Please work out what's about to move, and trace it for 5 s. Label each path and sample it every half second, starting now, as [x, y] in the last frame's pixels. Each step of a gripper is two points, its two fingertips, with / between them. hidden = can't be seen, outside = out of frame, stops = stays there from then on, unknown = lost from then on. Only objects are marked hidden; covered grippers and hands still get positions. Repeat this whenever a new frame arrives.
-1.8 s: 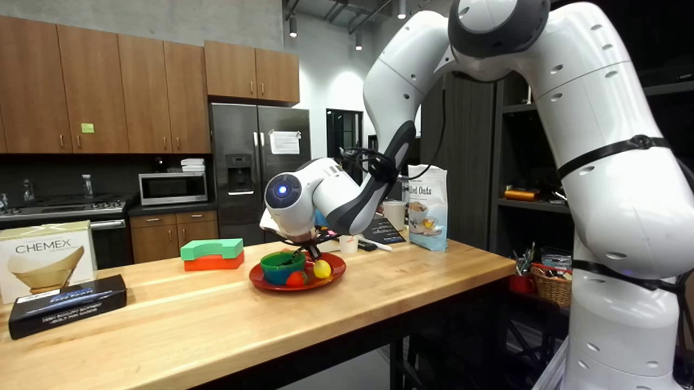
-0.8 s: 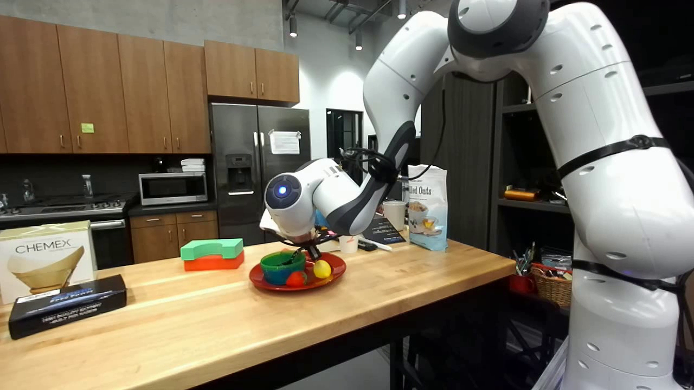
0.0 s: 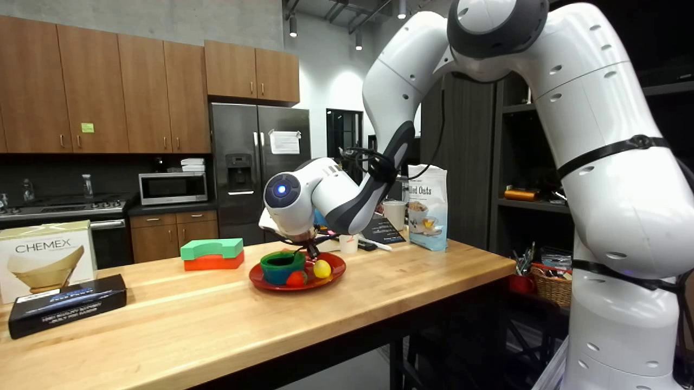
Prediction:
gripper: [310, 246]/[310, 246] [314, 243]/[314, 244] [314, 243]/[315, 244] [310, 248]/[310, 249] [315, 251]/[315, 252] [328, 249]/[328, 250] [328, 249]/[329, 250] [326, 248]/[328, 253] [325, 247]/[328, 255] [325, 247]/[328, 256] [321, 248]/[326, 262]

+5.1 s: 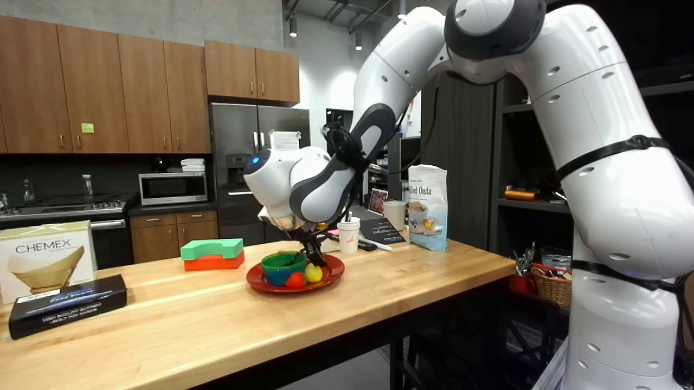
gripper: [319, 247]/[324, 264] [316, 243]/[323, 266] [318, 242]/[325, 264] [318, 242]/[326, 264] [317, 242]/[324, 265] [314, 245]/[323, 267] [312, 242]/[323, 263] [304, 242]/[315, 264] [313, 222]/[327, 244] stops

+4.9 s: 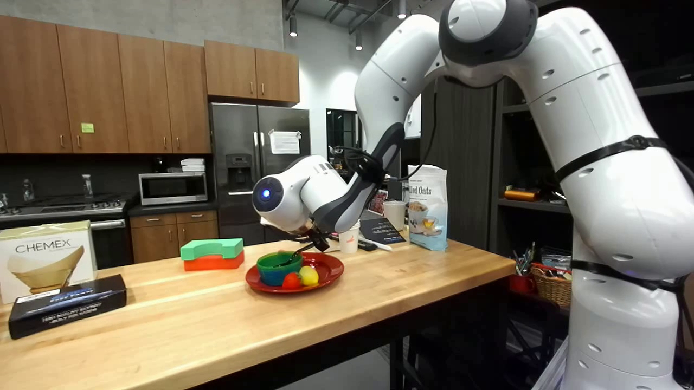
black serving spoon: [303, 250] [302, 250] [301, 249] [300, 249] [298, 248] [298, 248] [298, 248] [298, 248] [293, 249] [280, 246] [279, 245]
gripper: [310, 220]/[324, 242] [307, 224]/[320, 245] [305, 237]/[312, 251] [307, 247]/[307, 248] [307, 247]/[308, 248] [311, 245]/[312, 246] [310, 246]/[311, 247] [309, 246]/[310, 248] [303, 249]/[304, 250] [294, 239]/[295, 240] [297, 236]/[298, 237]

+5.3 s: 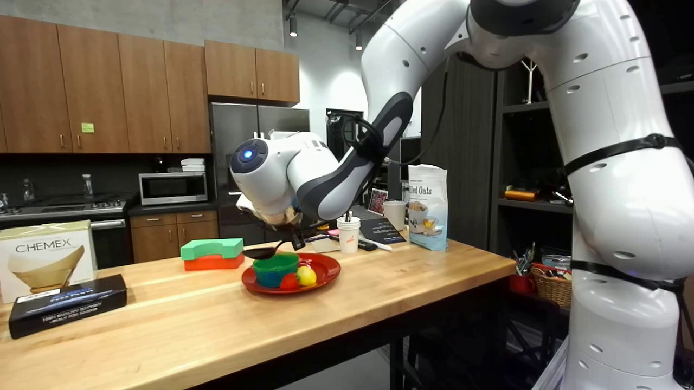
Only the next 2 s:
black serving spoon: [280, 246] [284, 249] [294, 253] stops
gripper: [300, 240]/[300, 241] [306, 247]/[306, 249] [320, 251]/[320, 252] stops

